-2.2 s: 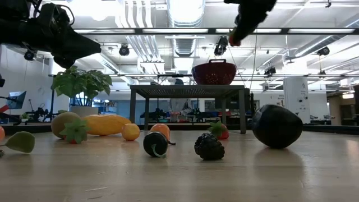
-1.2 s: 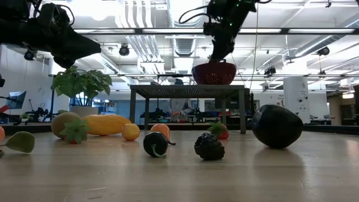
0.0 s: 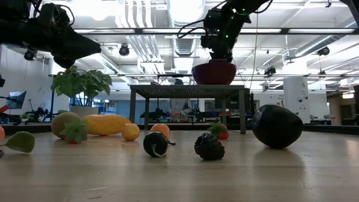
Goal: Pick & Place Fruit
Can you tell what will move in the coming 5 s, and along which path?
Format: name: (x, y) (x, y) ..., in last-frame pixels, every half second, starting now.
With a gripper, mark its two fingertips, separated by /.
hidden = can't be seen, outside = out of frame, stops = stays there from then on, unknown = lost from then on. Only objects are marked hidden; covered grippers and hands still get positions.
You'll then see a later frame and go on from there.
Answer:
robot's left gripper: (101, 55)/(100, 52) (101, 55)/(100, 52) (101, 55)/(100, 52) (101, 55)/(100, 52) (101, 55)/(100, 52) (101, 55)/(100, 52) (101, 55)/(100, 52) (101, 55)/(101, 51) (102, 50)/(101, 44) (108, 25)/(100, 8) (76, 40)/(65, 24)
robot's right gripper: (210, 75)/(212, 76) (210, 75)/(212, 76) (211, 69)/(212, 70) (216, 53)/(217, 54) (228, 33)/(227, 33) (261, 31)/(261, 31) (264, 22)/(264, 22) (280, 33)/(280, 33) (288, 28)/(288, 28) stops

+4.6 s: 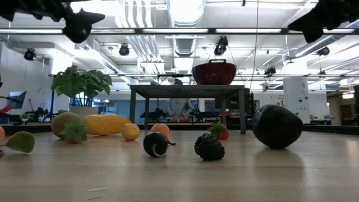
red cherry: (0, 134) (0, 134) (0, 134) (0, 134) (0, 134) (1, 134) (2, 134) (3, 134) (3, 134) (30, 116) (95, 74)
robot's left gripper: (106, 26)/(97, 10) (69, 42)/(57, 26) (27, 61)/(9, 46) outside outside (7, 127)/outside (11, 133)/outside (10, 134)/outside (9, 134)/outside (17, 122)/outside (115, 68)/(105, 70)

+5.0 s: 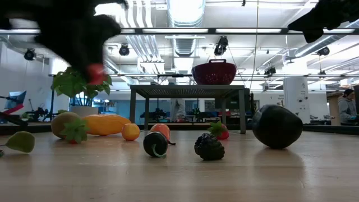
red cherry: (95, 74) (175, 20) (202, 3) (201, 10) (199, 35) (204, 59) hidden hidden hidden hidden hidden
robot's left gripper: (115, 68)/(105, 70) (185, 11)/(188, 15) outside (196, 9)/(201, 8) (198, 42)/(203, 42) (199, 59)/(204, 60) (197, 65)/(201, 66) (197, 67)/(201, 68) (197, 67)/(201, 68) (197, 56)/(202, 58) (200, 26)/(204, 25)

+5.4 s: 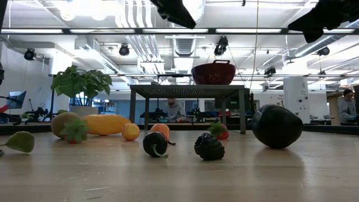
small round orange fruit: (131, 132) (131, 132) (131, 132) (131, 132) (131, 132) (131, 132) (130, 132) (130, 132) (129, 132) (129, 132) (129, 123)
robot's left gripper: (189, 28)/(190, 26) (161, 46)/(157, 42) (139, 75)/(132, 73) (137, 94)/(129, 92) (136, 108)/(128, 106) (133, 122)/(125, 122) (132, 137)/(123, 139) (132, 138)/(124, 140) (132, 138)/(125, 140) (132, 138)/(126, 140) (133, 127)/(128, 128)

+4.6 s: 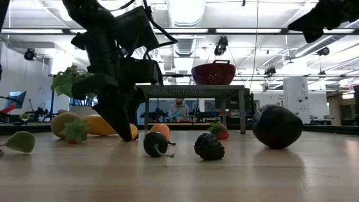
small round orange fruit: (129, 132) (130, 121) (148, 101) (175, 72) (197, 40) (200, 23) (202, 38) (204, 57) (205, 63) hidden hidden
robot's left gripper: (132, 138)/(126, 140) (135, 124)/(130, 124) (154, 104)/(149, 104) (183, 72)/(181, 71) (203, 36)/(204, 36) (203, 19)/(206, 18) (201, 41)/(204, 40) (203, 59)/(206, 59) (203, 61)/(206, 61) (202, 64)/(205, 64) (202, 61)/(206, 61)

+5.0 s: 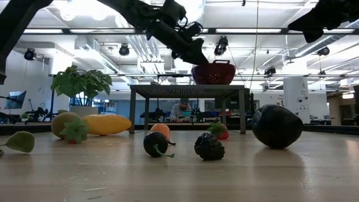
dark cherry with green stem: (155, 144) (155, 144) (155, 144) (155, 144) (155, 144) (155, 144) (155, 144) (155, 144) (157, 144) (159, 144) (165, 139)
robot's left gripper: (202, 61)/(206, 61) (202, 48)/(205, 47) (196, 34)/(196, 31) (179, 41)/(172, 35) (167, 57)/(154, 50) (168, 67)/(147, 57) (166, 90)/(146, 84) (164, 132)/(143, 130) (164, 148)/(144, 149) (163, 148)/(148, 149) (163, 148)/(148, 148)

